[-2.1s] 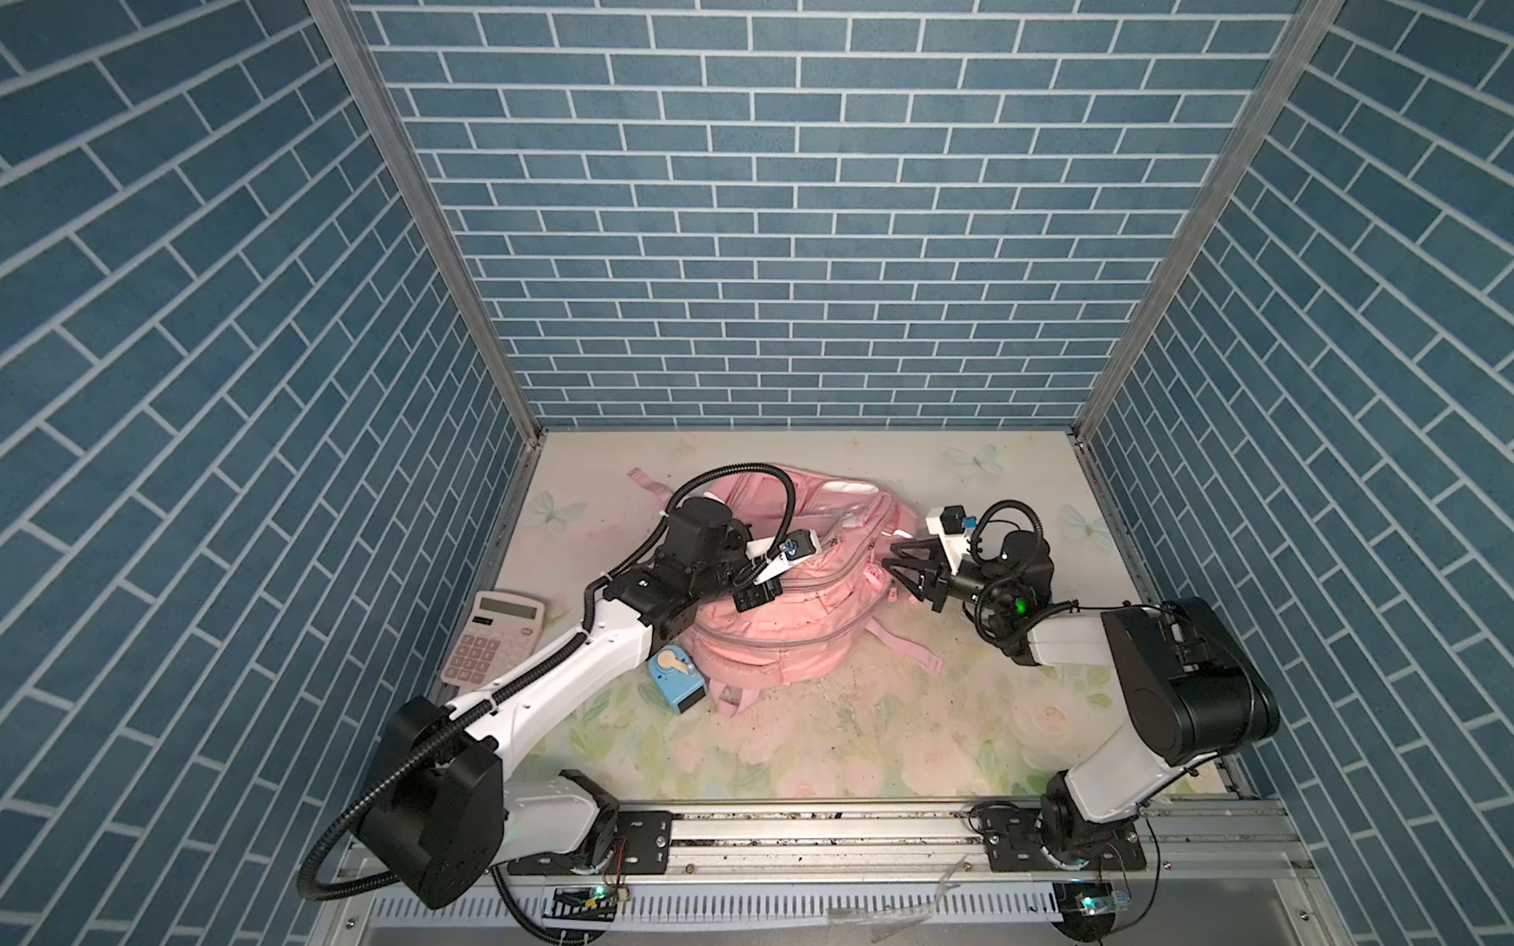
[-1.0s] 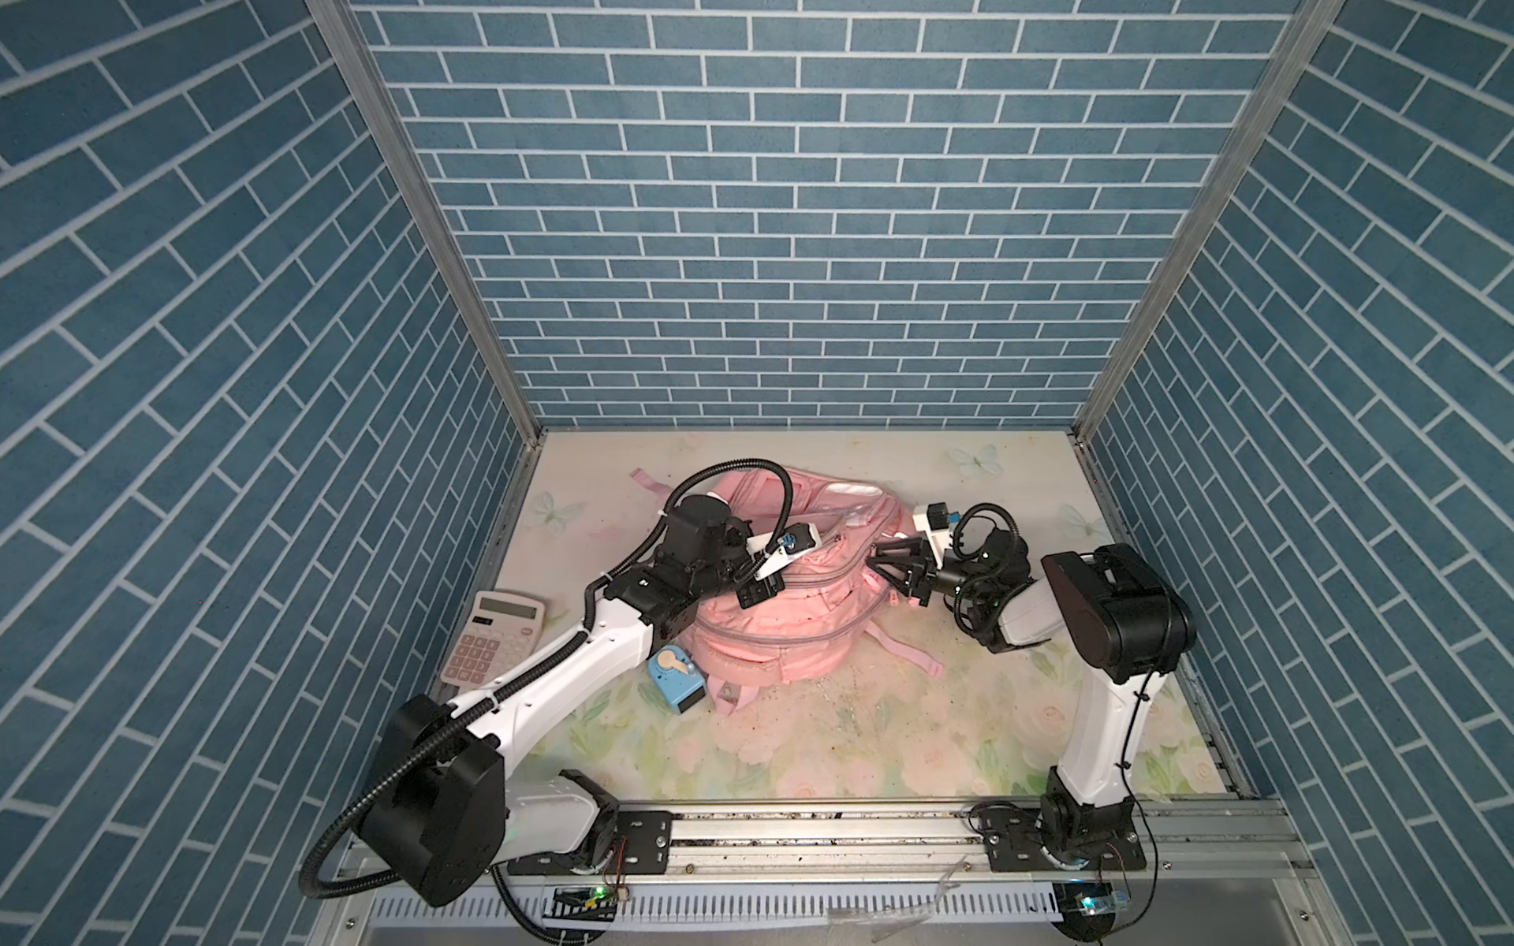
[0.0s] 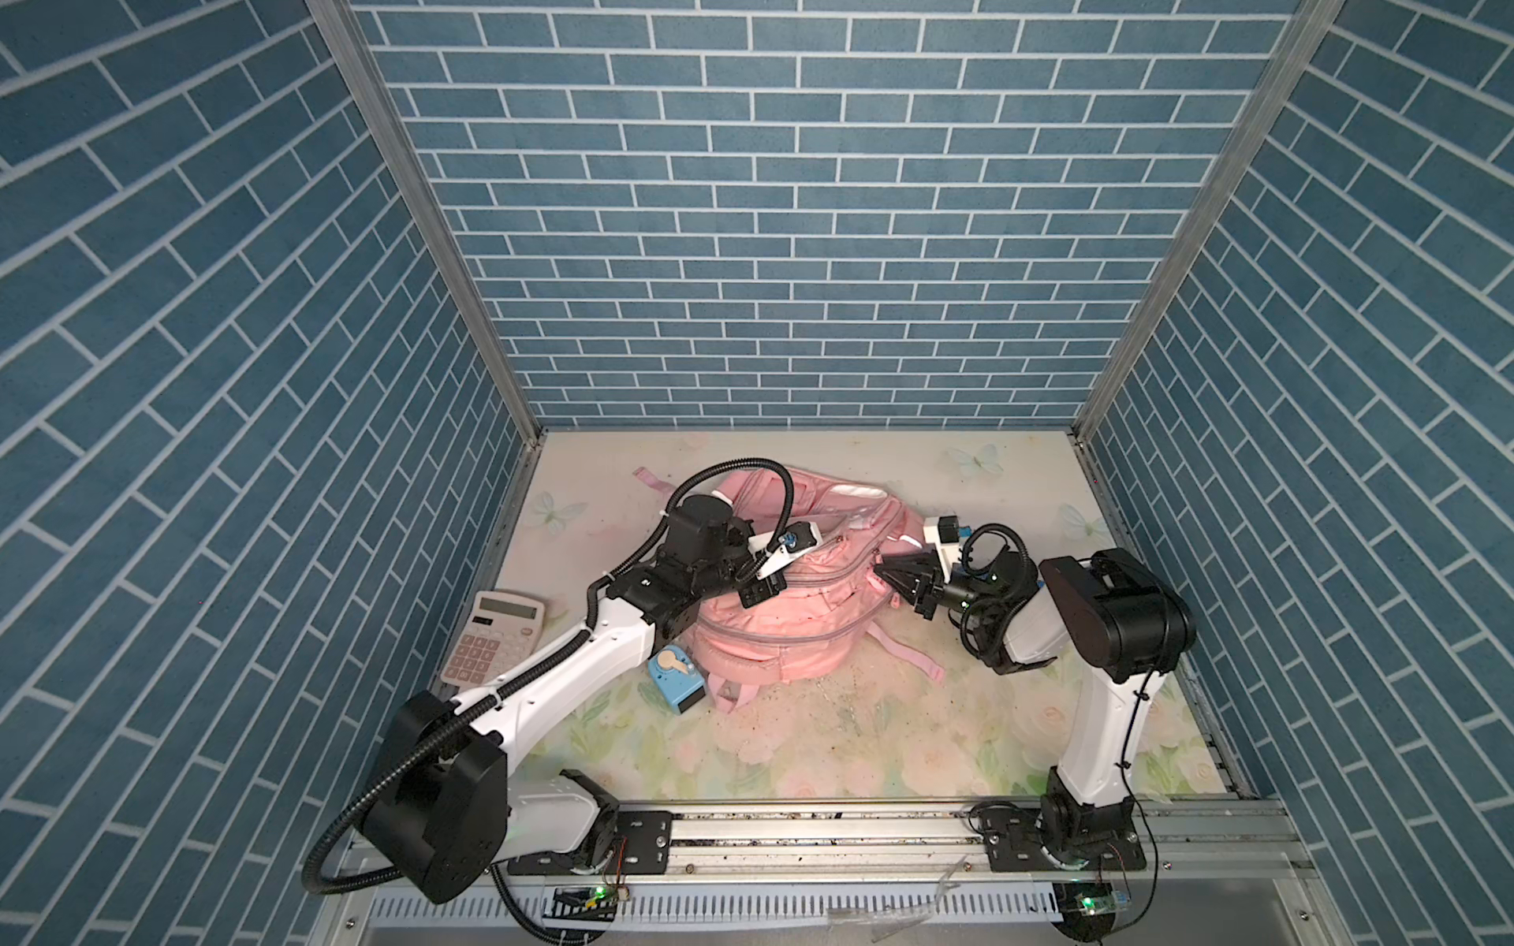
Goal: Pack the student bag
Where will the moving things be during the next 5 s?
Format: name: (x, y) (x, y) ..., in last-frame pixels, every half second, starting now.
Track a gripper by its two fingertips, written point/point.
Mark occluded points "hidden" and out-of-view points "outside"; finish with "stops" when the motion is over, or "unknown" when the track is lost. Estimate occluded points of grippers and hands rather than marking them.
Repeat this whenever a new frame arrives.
pink backpack: (795, 577) (795, 577) (802, 575) (802, 577) (811, 570) (812, 559) (818, 547) (822, 543) stops
robot's left gripper: (801, 550)/(802, 552) (802, 548)/(803, 551) (807, 542)/(808, 545) (819, 540)/(821, 541) (837, 522)/(839, 523) (839, 513)/(841, 513) (842, 486)/(844, 485) (818, 453)/(850, 457) (807, 543)/(831, 571) (817, 562)/(838, 589) (826, 573)/(827, 574)
robot's right gripper: (875, 568)/(877, 563) (876, 565)/(877, 564) (876, 550)/(877, 549) (875, 555)/(877, 554) (895, 536)/(897, 535) (870, 564)/(871, 562) (841, 586)/(842, 585) (853, 609)/(855, 607) (862, 612)/(864, 610) (864, 613)/(866, 612) (884, 583)/(885, 582)

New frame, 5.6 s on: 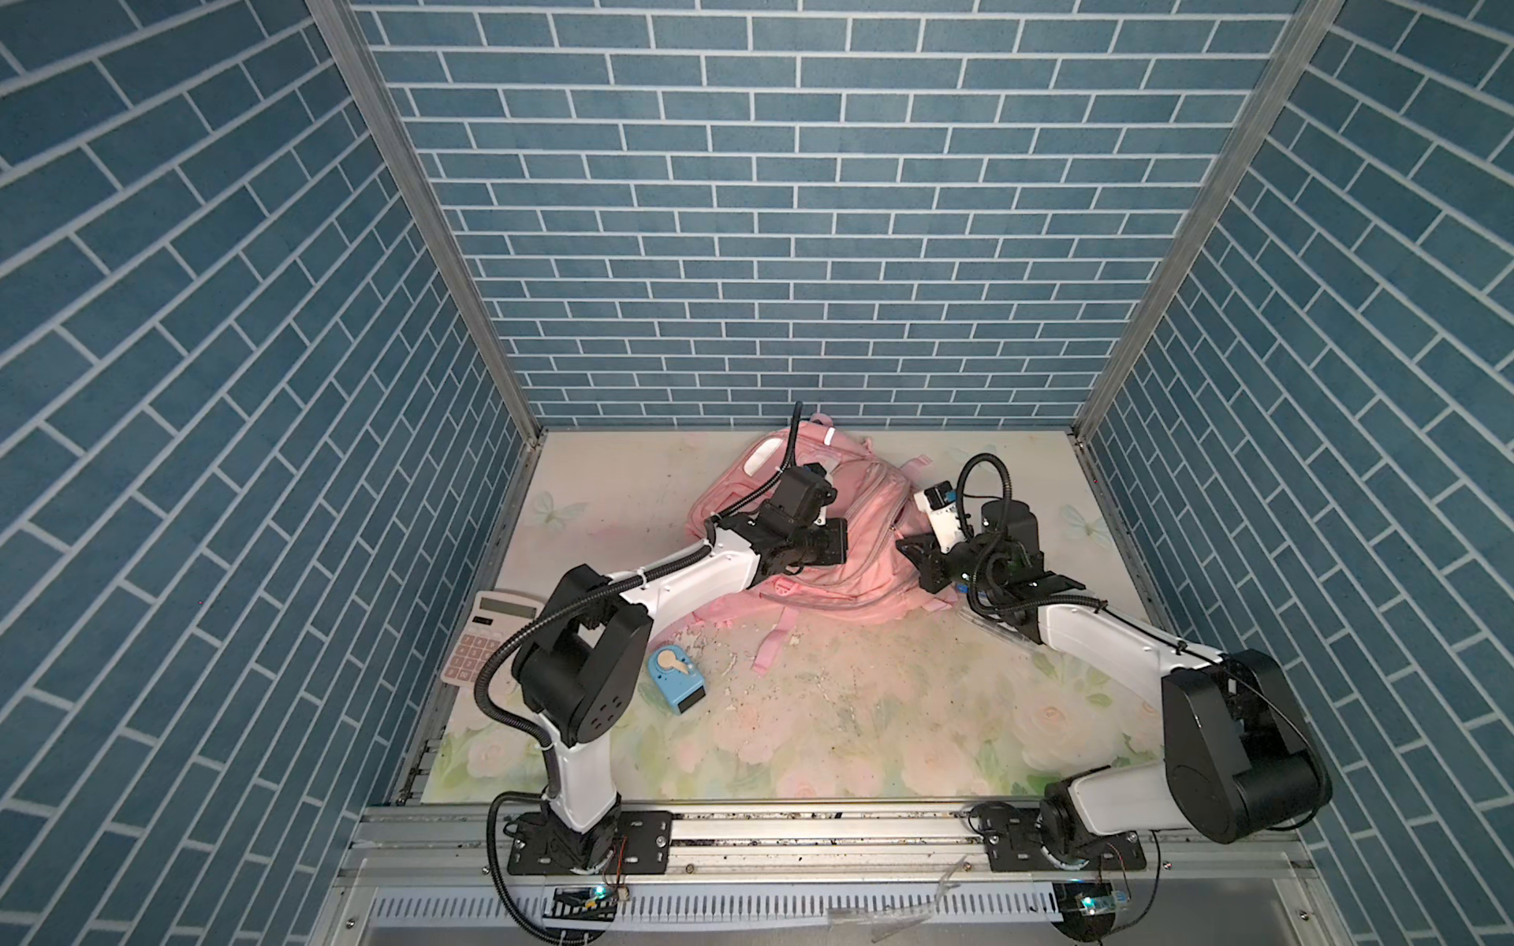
pink backpack: (818, 527) (819, 521) (826, 516) (835, 510) (842, 506) (854, 506) (862, 506) (863, 505) (843, 515) (813, 520) (805, 519)
robot's left gripper: (841, 542)/(843, 542) (845, 522)/(847, 521) (847, 514)/(849, 513) (846, 496)/(848, 495) (859, 484)/(860, 483) (870, 475)/(872, 474) (878, 467)/(879, 466) (878, 470)/(880, 469) (839, 492)/(841, 491) (773, 487)/(813, 485) (602, 508)/(644, 489)
robot's right gripper: (897, 544)/(899, 543) (877, 573)/(879, 572) (857, 584)/(859, 582) (874, 559)/(876, 558) (883, 552)/(885, 551) (859, 565)/(861, 563) (832, 565)/(834, 564) (820, 569)/(822, 566) (840, 579)/(859, 558) (877, 564)/(901, 547) (870, 573)/(892, 557)

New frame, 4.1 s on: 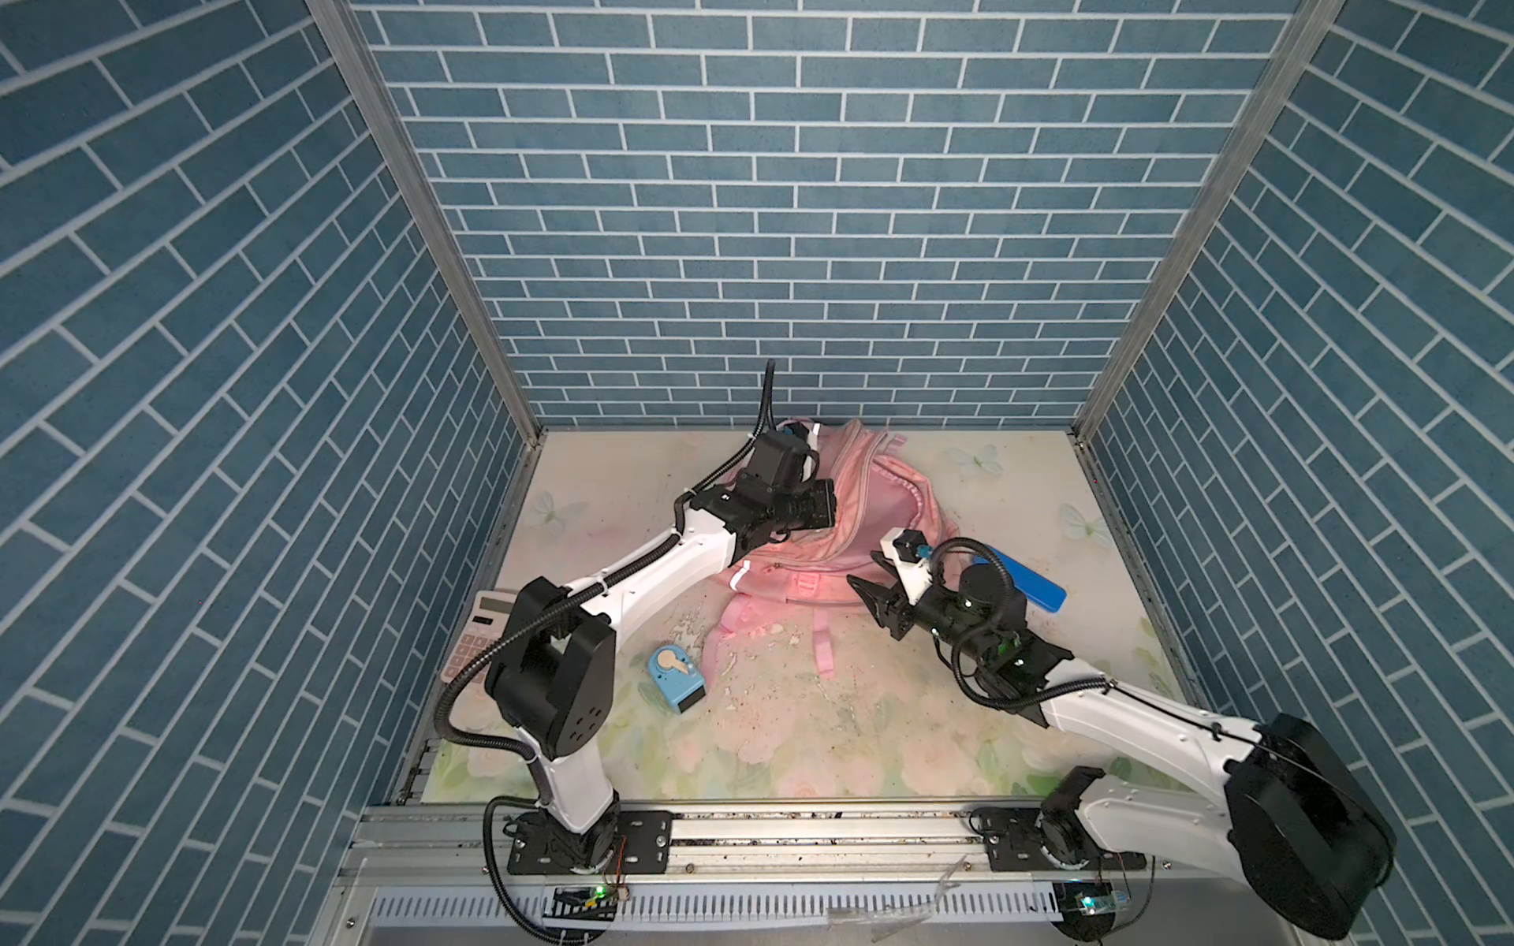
pink backpack: (837, 518) (807, 520) stops
pink calculator: (492, 639) (492, 639) (492, 639) (492, 639) hidden (492, 639) (489, 634) hidden hidden (624, 531) (729, 499)
robot's left gripper: (831, 501)/(833, 501) (747, 481)/(789, 476) (579, 526)/(623, 505) (516, 564)/(559, 541) (502, 578)/(537, 565) (511, 598)/(539, 588) (509, 616)/(531, 610) (524, 613)/(534, 610) (569, 589)/(576, 587) (627, 515)/(633, 515) (711, 497)/(717, 499)
robot's right gripper: (850, 577)/(872, 555) (874, 563)/(898, 545) (869, 575)/(891, 559) (865, 581)/(885, 567) (857, 590)/(874, 576) (850, 589)/(866, 576) (847, 591)/(860, 578) (846, 592)/(858, 580) (845, 593)/(857, 582) (843, 584)/(856, 573) (889, 524)/(903, 522)

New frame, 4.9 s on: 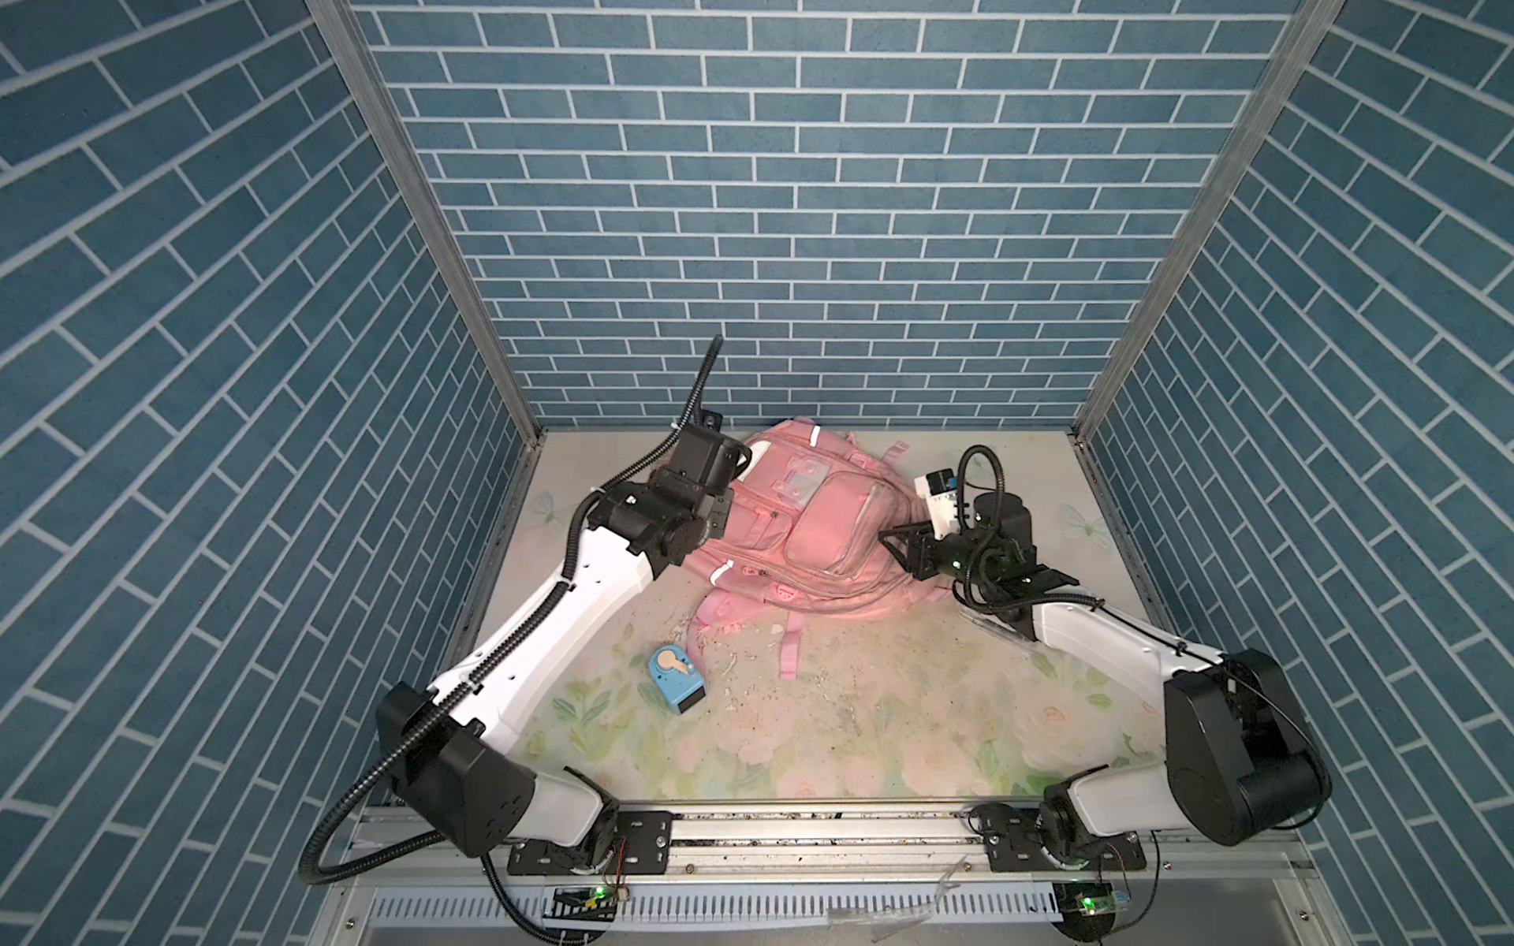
pink calculator: (714, 497) (787, 510) (845, 524) (877, 537) (889, 548) (888, 554) (885, 551) (945, 542) (984, 543) (989, 558) (992, 572)
robot's left gripper: (688, 492)/(694, 493) (772, 509)/(777, 514) (830, 542)/(833, 549) (861, 575)/(862, 582) (875, 576)/(876, 582) (878, 587)/(879, 594) (850, 550)/(869, 606) (793, 516)/(838, 554) (837, 549)/(884, 575) (825, 549)/(867, 569) (813, 564)/(816, 564)
robot's right gripper: (879, 535)/(893, 532) (900, 490)/(913, 498) (892, 478)/(901, 493) (899, 493)/(909, 509) (897, 523)/(908, 539) (898, 535)/(900, 540) (898, 534)/(900, 538) (945, 525)/(947, 529) (1023, 519)/(1028, 523) (1027, 535)/(1032, 539) (1012, 548)/(1017, 553)

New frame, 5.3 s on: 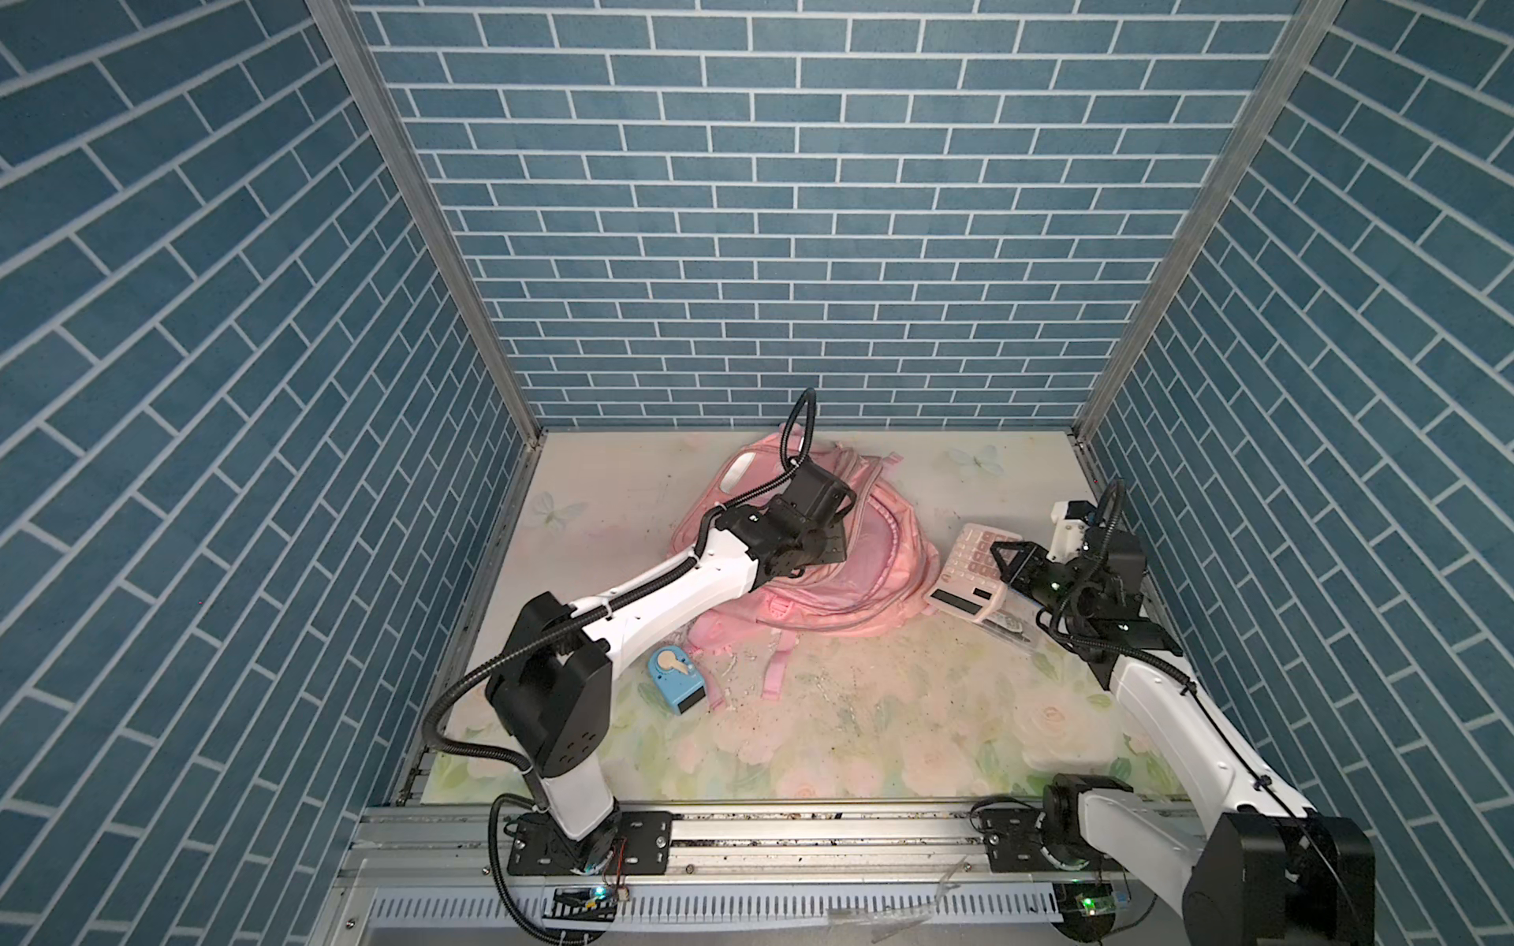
pink calculator: (977, 572) (918, 546) (871, 534) hidden hidden hidden hidden hidden hidden hidden hidden
light blue pencil sharpener: (677, 676) (677, 676) (677, 676) (677, 676) (677, 676) (677, 676) (677, 676) (677, 676) (677, 674) (709, 608) (770, 563)
robot's left gripper: (825, 538)/(827, 537) (829, 521)/(832, 520) (832, 512)/(835, 511) (832, 511)/(834, 510) (802, 519)/(843, 512) (728, 539)/(785, 535) (652, 643)/(708, 624) (651, 689)/(701, 660) (662, 693)/(695, 672) (689, 628)/(724, 615) (757, 565)/(789, 585)
robot's right gripper: (994, 546)/(999, 549) (938, 520)/(943, 522) (868, 501)/(873, 504) (838, 500)/(855, 514) (927, 501)/(952, 518) (945, 532)/(977, 545) (934, 543)/(964, 554) (927, 551)/(957, 561) (924, 554)/(953, 563) (919, 545)/(945, 551) (890, 542)/(906, 520)

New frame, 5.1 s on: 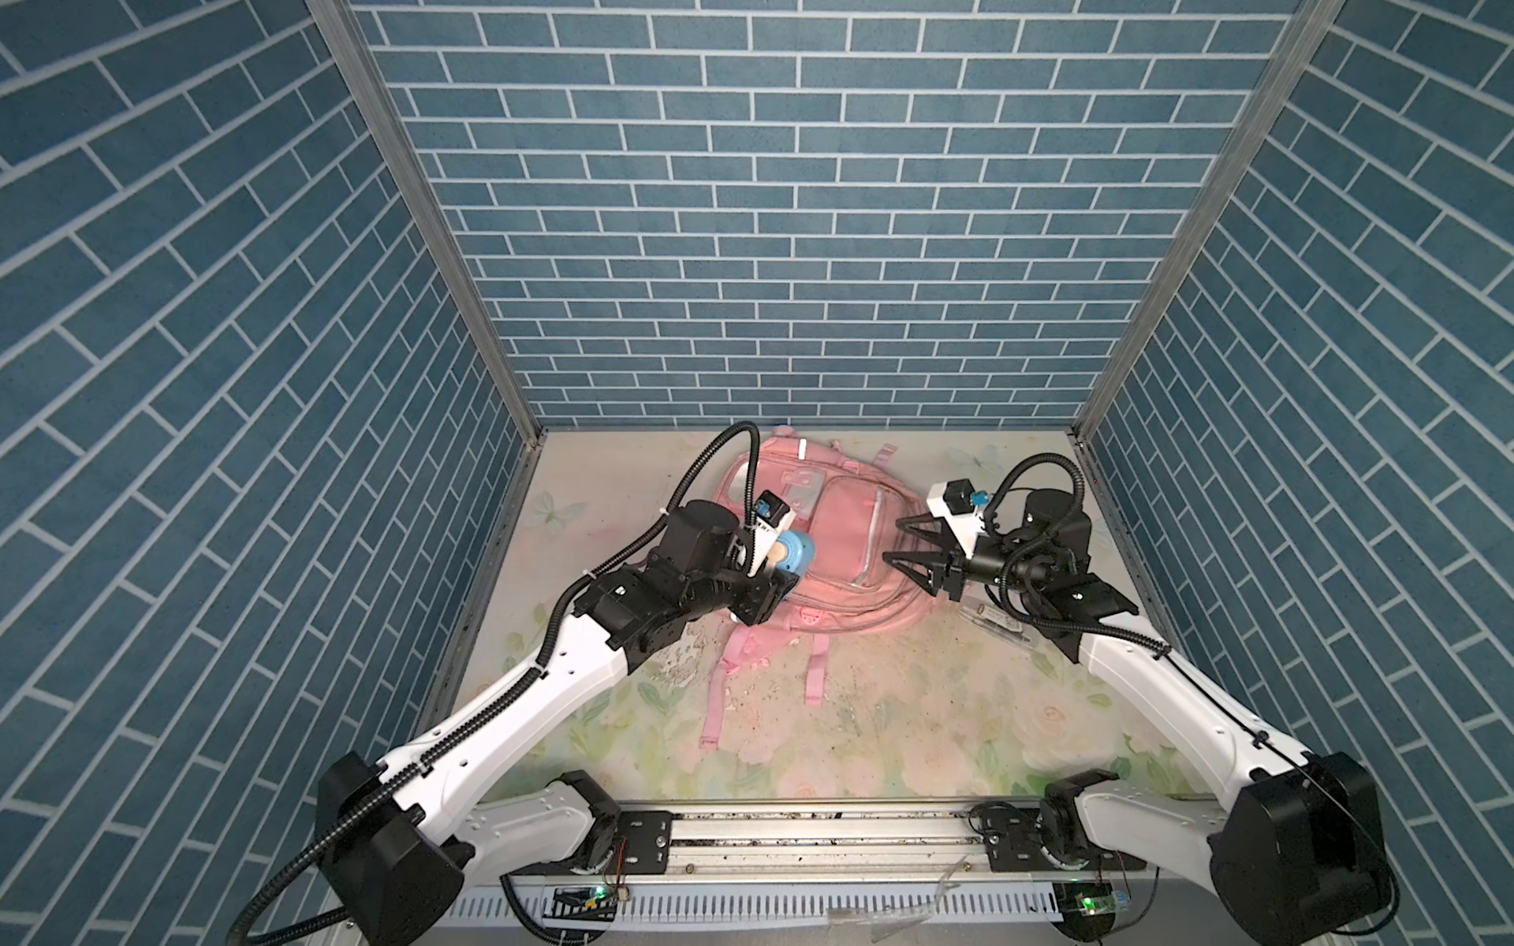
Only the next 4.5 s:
light blue pencil sharpener: (783, 556) (816, 546) (829, 563) (839, 572) (846, 578) (854, 581) (854, 579) (881, 576) (927, 568) (973, 556)
robot's left gripper: (767, 556)/(796, 580) (805, 539)/(830, 567) (814, 547)/(829, 586) (826, 554)/(835, 596) (832, 561)/(836, 603) (846, 560)/(848, 604) (843, 557)/(847, 601) (804, 492)/(839, 546) (828, 527)/(871, 564) (855, 541)/(894, 575)
robot's right gripper: (884, 555)/(896, 525) (849, 593)/(866, 541) (857, 589)/(868, 537) (854, 597)/(857, 545) (852, 601)/(850, 550) (847, 606)/(845, 557) (845, 600)/(844, 558) (866, 609)/(873, 573) (943, 552)/(974, 538) (969, 563)/(1004, 560)

